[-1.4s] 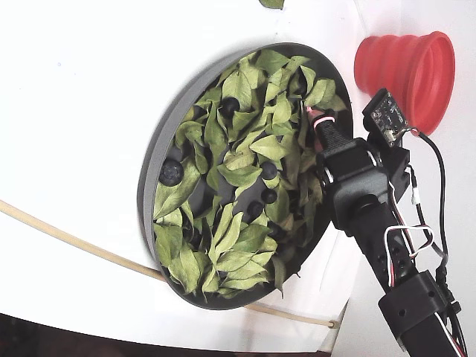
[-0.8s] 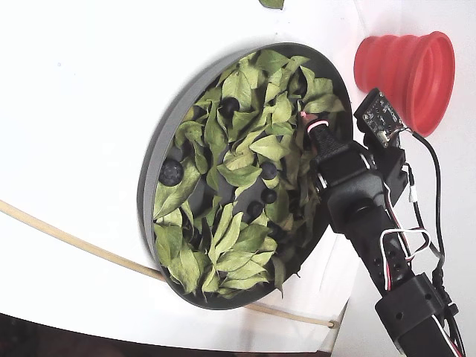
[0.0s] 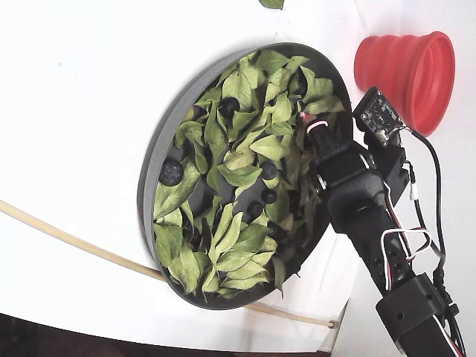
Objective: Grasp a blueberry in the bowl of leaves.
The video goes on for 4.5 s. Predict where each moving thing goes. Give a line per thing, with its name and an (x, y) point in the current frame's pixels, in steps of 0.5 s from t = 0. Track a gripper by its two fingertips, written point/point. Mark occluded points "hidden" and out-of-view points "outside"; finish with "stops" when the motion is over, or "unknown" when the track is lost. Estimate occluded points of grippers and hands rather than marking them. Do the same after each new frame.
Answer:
oval light green leaf: (324, 105) (319, 108) (312, 108) (303, 107) (300, 106) (301, 107) stops
gripper: (318, 135)/(316, 129) (318, 138)/(315, 132) (327, 144)/(324, 139) (325, 154)/(322, 148) (332, 155)/(329, 148) (331, 155)/(329, 147) (319, 157)/(316, 149) (313, 157)/(311, 149) (309, 158)/(307, 152) (304, 159)/(303, 155)

